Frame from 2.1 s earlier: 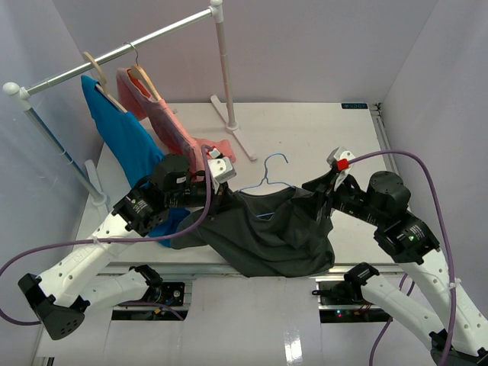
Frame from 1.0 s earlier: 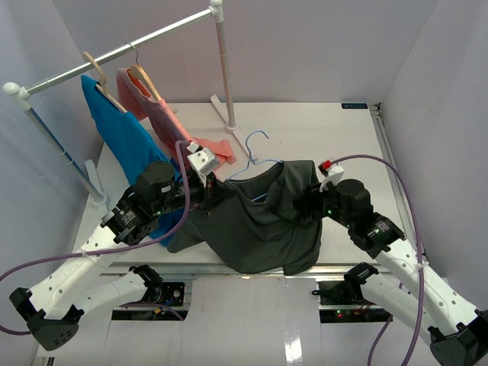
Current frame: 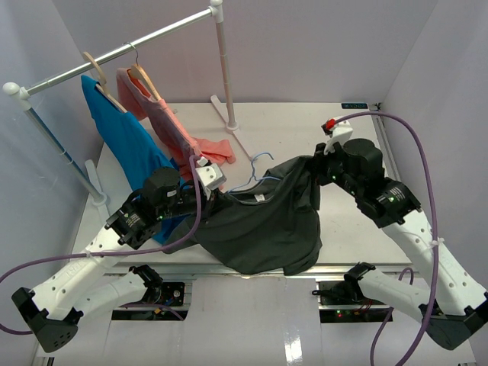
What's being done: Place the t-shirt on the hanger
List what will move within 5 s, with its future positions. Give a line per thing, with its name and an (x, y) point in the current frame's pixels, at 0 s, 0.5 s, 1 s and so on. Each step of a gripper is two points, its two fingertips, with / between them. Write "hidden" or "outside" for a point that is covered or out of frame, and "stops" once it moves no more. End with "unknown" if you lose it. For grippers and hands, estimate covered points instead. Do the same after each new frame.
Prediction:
dark grey t-shirt: (259, 221) (253, 224) (252, 229) (259, 236) (260, 236) (258, 236) (275, 231) (283, 227) (291, 225) (296, 223) (295, 223)
light blue wire hanger: (260, 188) (256, 185) (257, 192) (265, 206) (268, 205) (275, 205) (294, 201) (301, 195) (307, 191) (311, 187) (308, 185)
robot's left gripper: (233, 202)/(233, 202) (231, 200)/(231, 200) (233, 200)/(233, 200) (240, 215)/(240, 215) (244, 215)/(244, 215) (240, 216)/(240, 218) (231, 212)/(232, 218) (222, 212)/(223, 215) (216, 213)/(218, 218) (218, 214)/(218, 214) (212, 205)/(216, 211)
robot's right gripper: (308, 163)/(308, 163) (302, 173)/(317, 167) (294, 187)/(305, 177) (278, 199)/(282, 172) (255, 208)/(255, 182) (255, 200)/(257, 188) (269, 193)/(273, 180) (277, 185)/(281, 172) (282, 178)/(288, 166) (284, 172)/(290, 160) (283, 171)/(289, 159)

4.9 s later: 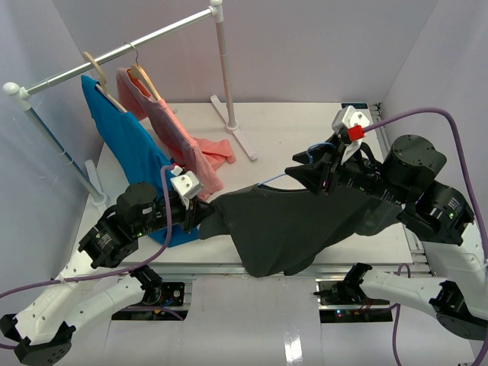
dark grey t-shirt: (297, 222) (285, 227) (273, 232) (271, 233) (268, 229) (258, 214) (241, 180) (236, 156) (229, 151) (226, 146) (225, 134)
light blue wire hanger: (311, 184) (294, 192) (279, 197) (276, 196) (271, 186) (256, 162) (229, 122) (214, 96) (199, 90) (195, 84) (197, 75)
robot's left gripper: (213, 207)/(215, 209) (221, 194)/(225, 206) (240, 207)/(242, 216) (242, 215)/(242, 215) (238, 212)/(238, 212) (234, 184)/(234, 184) (217, 149)/(217, 149) (221, 121)/(221, 121) (203, 115)/(203, 115) (199, 115)/(199, 115) (211, 98)/(211, 98)
robot's right gripper: (286, 168)/(292, 156) (265, 188)/(269, 177) (255, 189)/(258, 177) (252, 187)/(255, 176) (257, 179)/(271, 159) (291, 166)/(315, 151) (319, 163)/(346, 152) (315, 165)/(343, 155) (307, 164)/(336, 154) (305, 166)/(333, 156) (310, 168)/(338, 158)

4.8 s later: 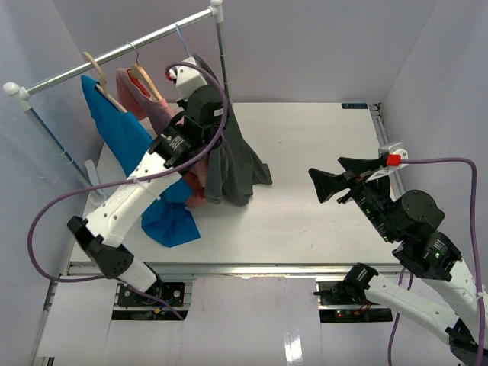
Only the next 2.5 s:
dark grey t-shirt: (227, 141) (223, 127) (218, 116) (217, 117) (217, 120) (217, 123)
light blue wire hanger: (197, 79) (197, 71) (197, 66) (198, 70) (200, 74) (200, 75)
robot's left gripper: (207, 100)/(207, 100) (208, 90)/(208, 90) (204, 79)/(204, 79) (210, 89)/(210, 89) (210, 97)/(238, 92) (225, 88)/(253, 102)
robot's right gripper: (310, 168)/(338, 157) (310, 169)/(338, 158) (318, 173)/(345, 162) (328, 177)/(357, 166) (333, 182)/(361, 170) (321, 187)/(348, 177)

